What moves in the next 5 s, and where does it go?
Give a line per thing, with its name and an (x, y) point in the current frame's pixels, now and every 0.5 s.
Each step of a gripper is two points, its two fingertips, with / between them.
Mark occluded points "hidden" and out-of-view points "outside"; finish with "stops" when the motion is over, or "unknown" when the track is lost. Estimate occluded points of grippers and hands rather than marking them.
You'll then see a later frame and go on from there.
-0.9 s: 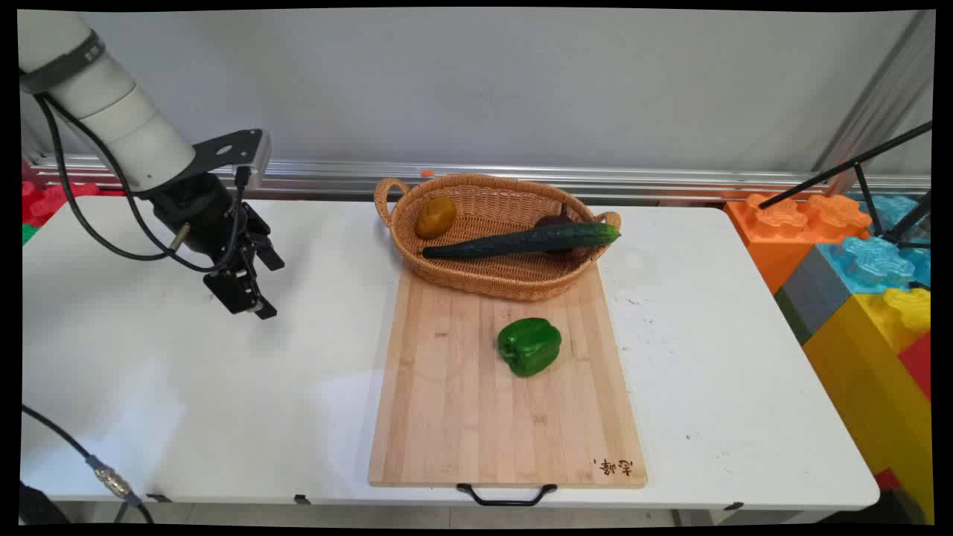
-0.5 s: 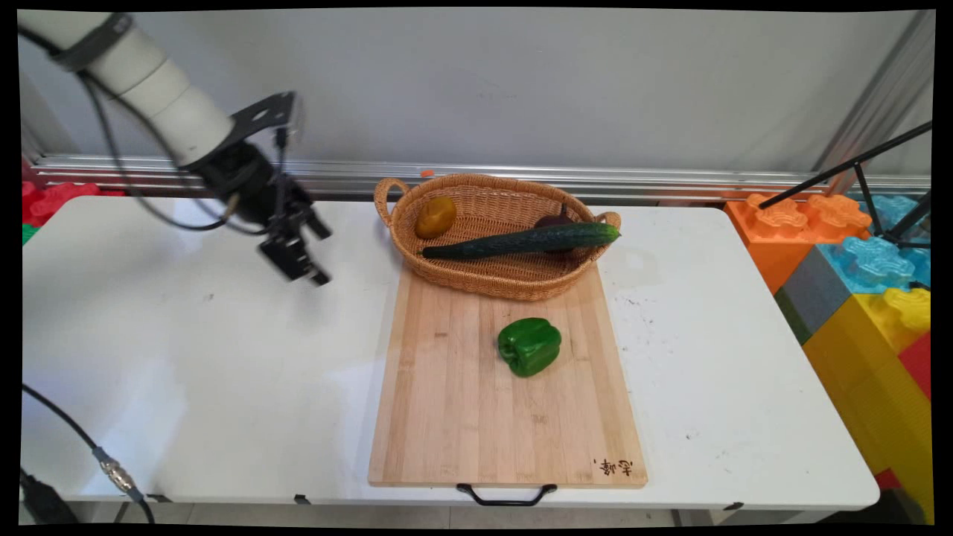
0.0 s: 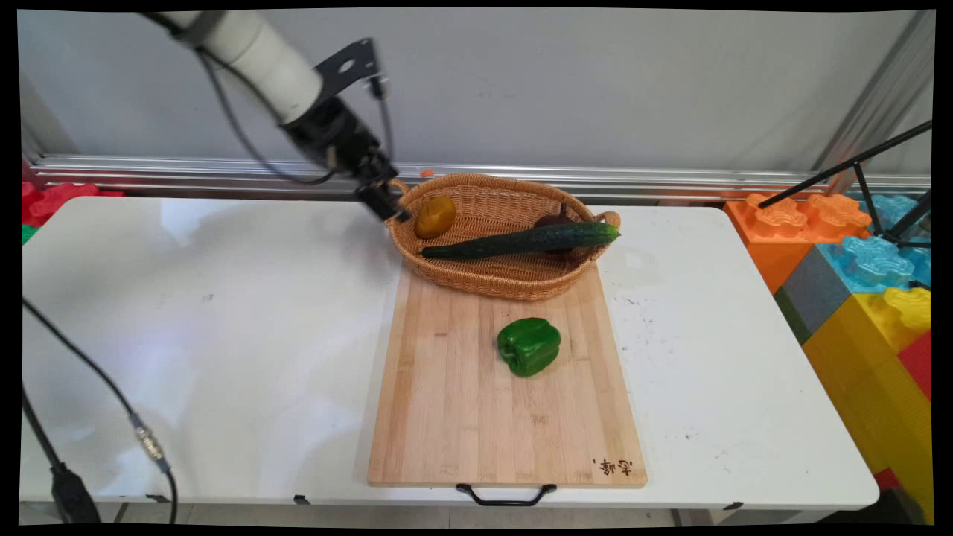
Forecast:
yellow-brown potato: (435, 217) (435, 217) (435, 217) (435, 217) (435, 219) (443, 209) (460, 182) (462, 194) (449, 251) (440, 302) (438, 319)
robot gripper: (405, 217)/(399, 186) (439, 203)/(420, 175) (451, 216)/(421, 190) (464, 223)/(426, 199) (462, 225)/(427, 203) (468, 214)/(437, 194) (482, 188)/(454, 168) (485, 200)/(460, 176) (470, 261)/(451, 232) (460, 317)/(442, 286) (454, 338)/(439, 304)

